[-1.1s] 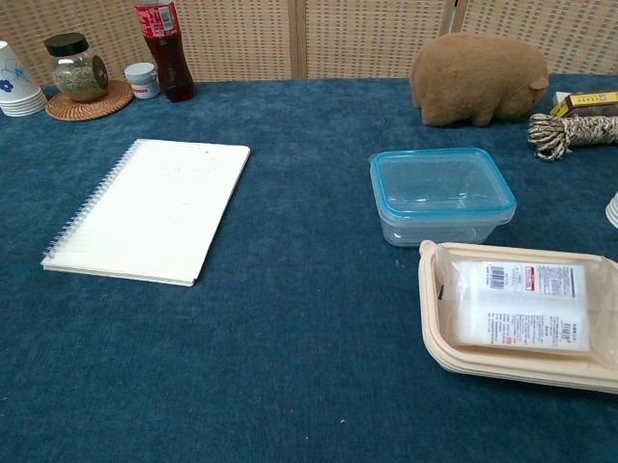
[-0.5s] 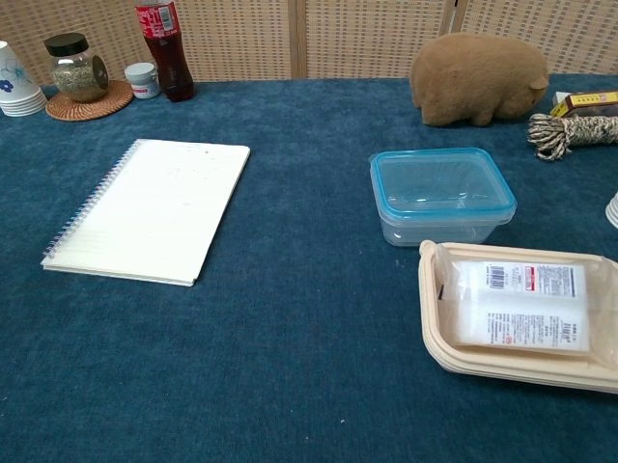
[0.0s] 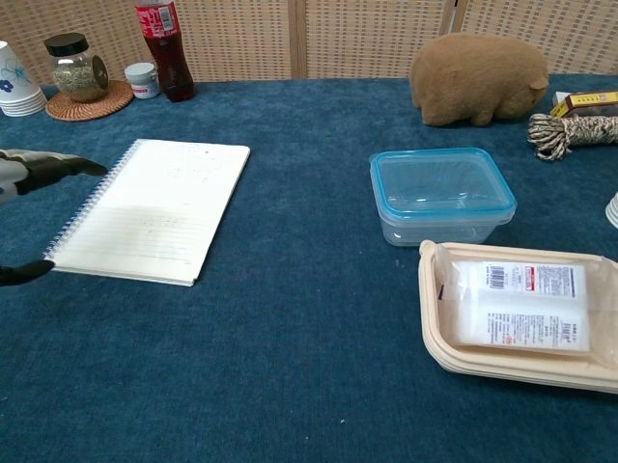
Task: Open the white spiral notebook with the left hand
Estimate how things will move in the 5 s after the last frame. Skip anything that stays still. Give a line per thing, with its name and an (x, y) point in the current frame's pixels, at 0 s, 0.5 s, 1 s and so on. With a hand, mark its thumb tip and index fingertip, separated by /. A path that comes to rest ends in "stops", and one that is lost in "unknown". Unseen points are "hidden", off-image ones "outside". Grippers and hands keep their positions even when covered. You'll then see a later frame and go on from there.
white spiral notebook: (154, 208) (154, 208) (154, 208) (155, 204) (155, 202) (156, 192) (154, 178) (125, 174) (105, 179) stops
left robot hand: (53, 264)/(106, 172) (123, 284)/(172, 202) (142, 280)/(187, 202) (147, 275)/(186, 194) (144, 270)/(182, 189) (128, 238)/(148, 153) (98, 193)/(92, 103) outside outside outside outside

